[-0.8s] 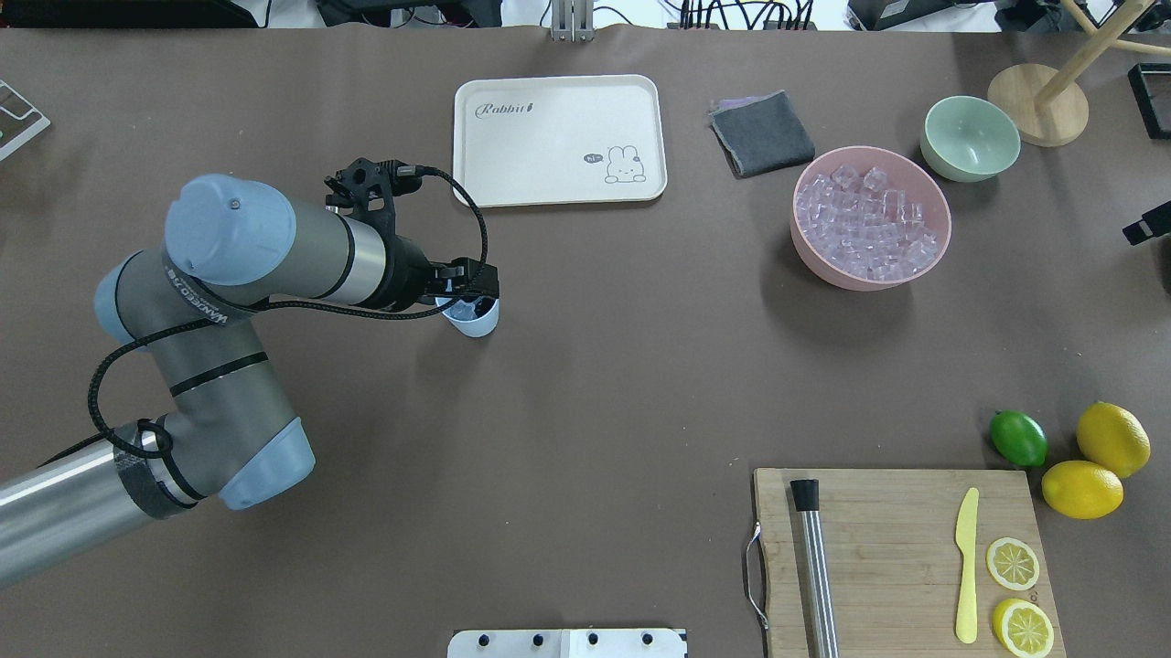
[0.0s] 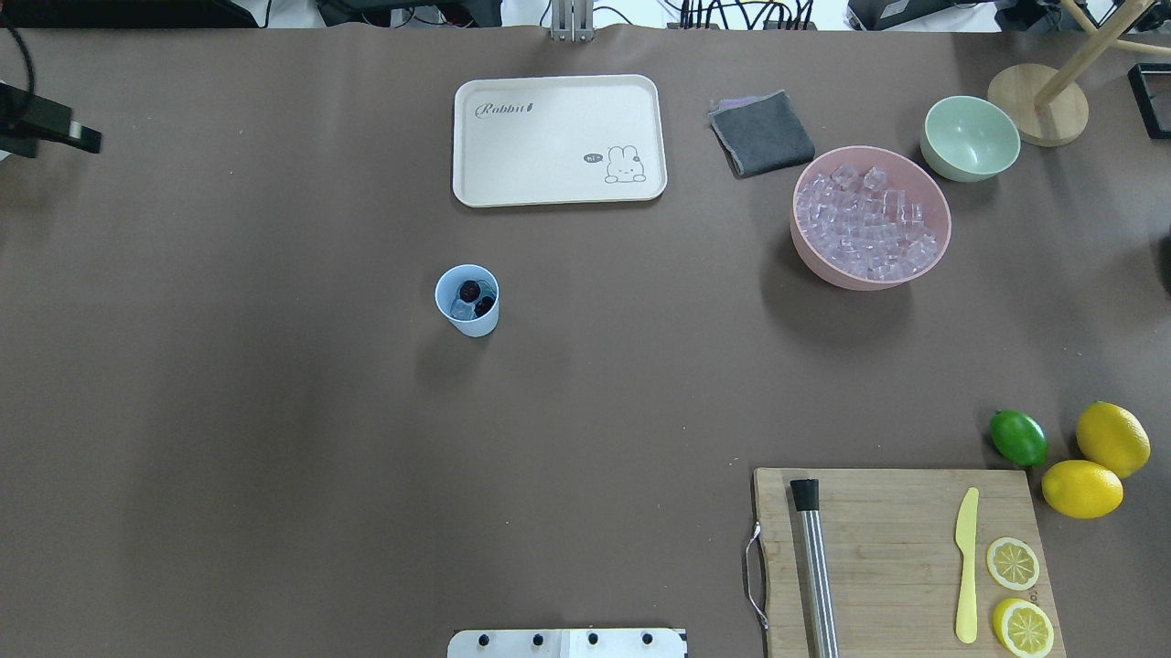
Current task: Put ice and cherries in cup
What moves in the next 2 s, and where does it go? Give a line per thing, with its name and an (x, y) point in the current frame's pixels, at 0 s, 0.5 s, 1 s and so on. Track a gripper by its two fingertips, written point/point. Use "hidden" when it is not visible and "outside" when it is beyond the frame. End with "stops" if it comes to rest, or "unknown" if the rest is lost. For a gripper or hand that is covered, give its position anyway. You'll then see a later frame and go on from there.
robot's left gripper: (48, 165)/(108, 165) outside outside outside outside

